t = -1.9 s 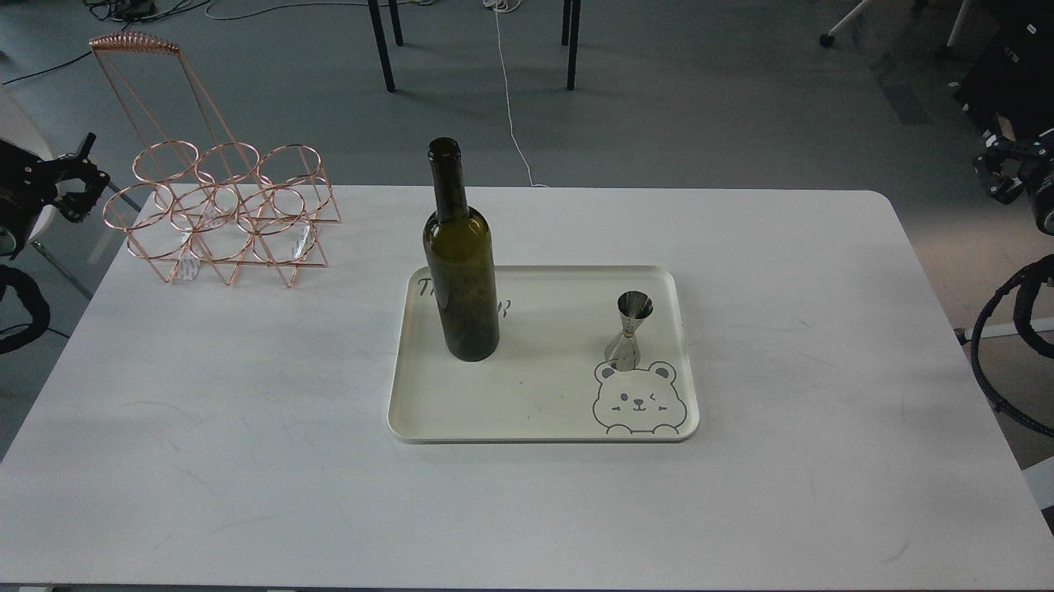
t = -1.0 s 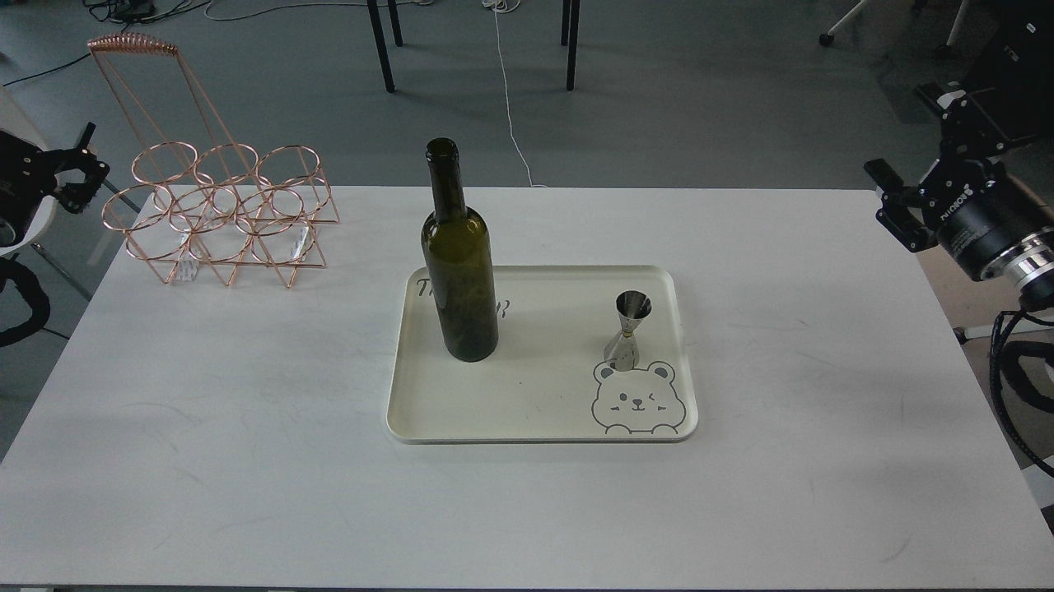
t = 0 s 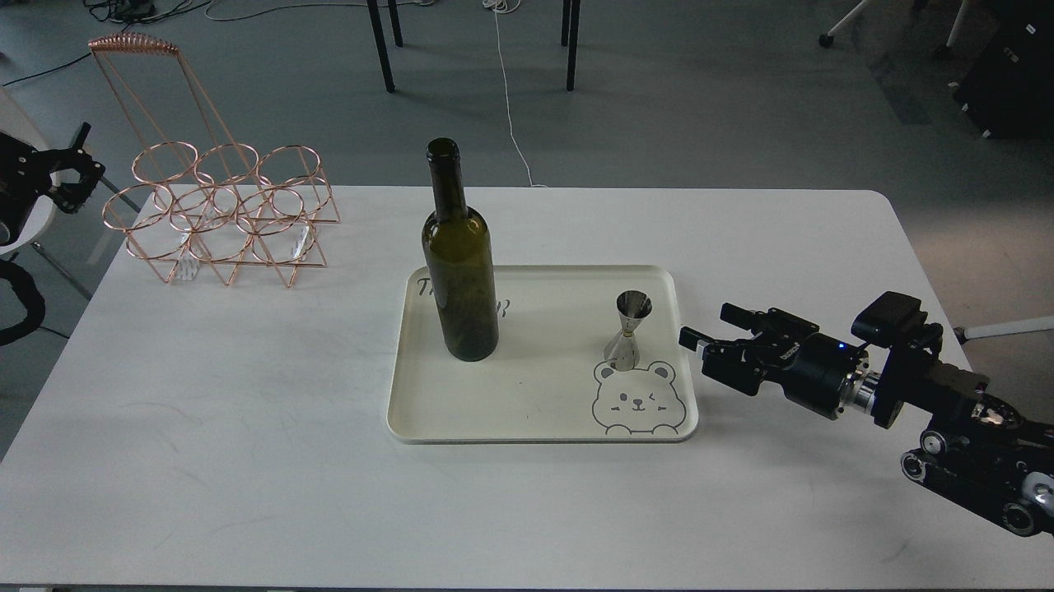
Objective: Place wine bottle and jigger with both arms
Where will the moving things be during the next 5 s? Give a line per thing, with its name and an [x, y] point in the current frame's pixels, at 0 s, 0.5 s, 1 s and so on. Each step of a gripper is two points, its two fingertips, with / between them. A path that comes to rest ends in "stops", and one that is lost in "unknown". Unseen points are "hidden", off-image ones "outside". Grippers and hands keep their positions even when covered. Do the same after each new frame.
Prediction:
steel jigger: [627, 331] [627, 331] [628, 331] [656, 308] [723, 317] [790, 327] [824, 331] stops
robot's left gripper: outside/[74, 116] outside/[48, 110] outside/[16, 105] outside outside outside outside outside outside [88, 11]/[103, 96] [337, 151]/[284, 143]
robot's right gripper: [679, 335]/[715, 312] [619, 327]/[647, 303] [602, 330]/[609, 323] [638, 278]/[638, 277] [797, 255]/[799, 253] [818, 298]/[825, 295] [792, 306]/[818, 294] [819, 334]/[869, 312] [886, 265]/[939, 259] [940, 32]/[964, 71] outside/[1035, 18]

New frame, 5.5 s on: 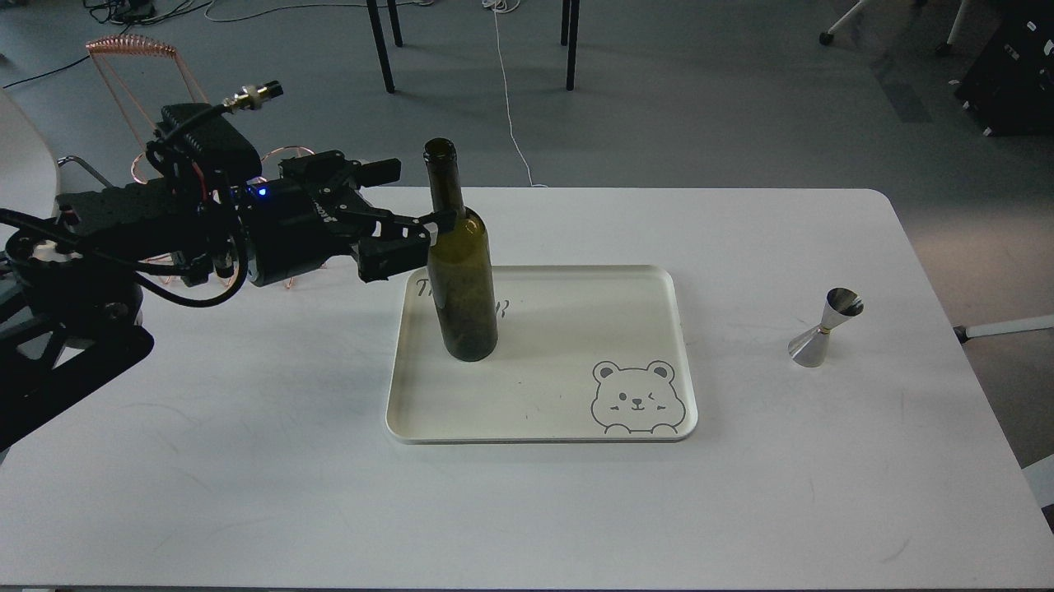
dark green wine bottle: [459, 263] [459, 263] [446, 230] [323, 122] [221, 78] [216, 110] [213, 115] [218, 111] [221, 106] [215, 104] [223, 107]
robot's left gripper: [452, 208]/[401, 165] [490, 187]/[460, 165] [471, 143]/[463, 137] outside outside outside outside outside outside outside outside

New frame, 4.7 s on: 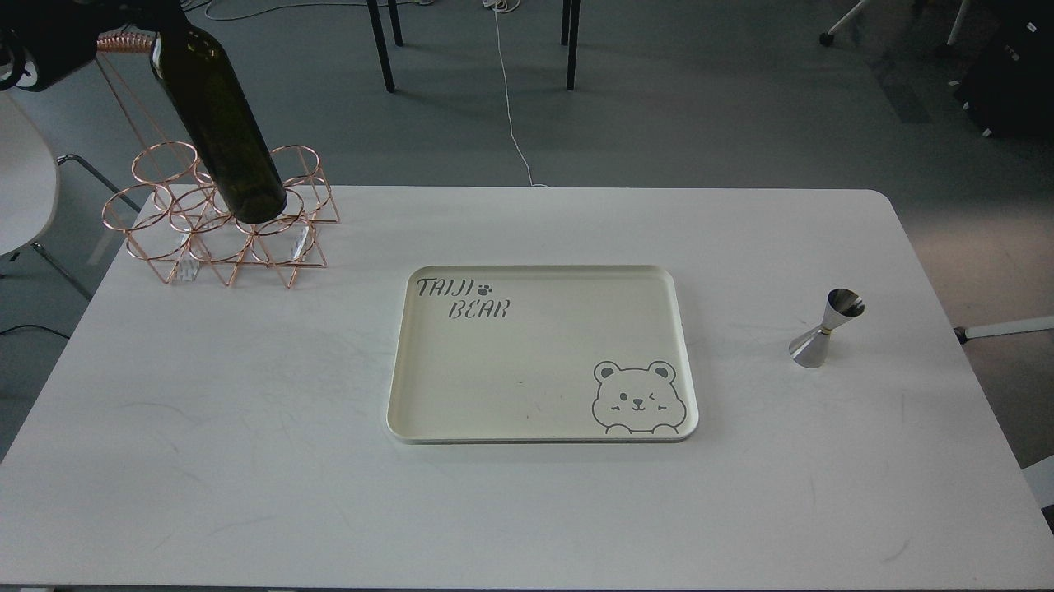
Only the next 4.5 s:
dark green wine bottle: [212, 104] [232, 110] [229, 109] [230, 114] [241, 143] [251, 176] [254, 186] stops
robot's left gripper: outside outside outside outside [217, 12]/[199, 10] [236, 58]/[188, 54] outside/[143, 14] outside outside/[44, 68] outside/[73, 121]
robot's right gripper: outside outside outside outside outside outside outside outside outside outside/[989, 162]

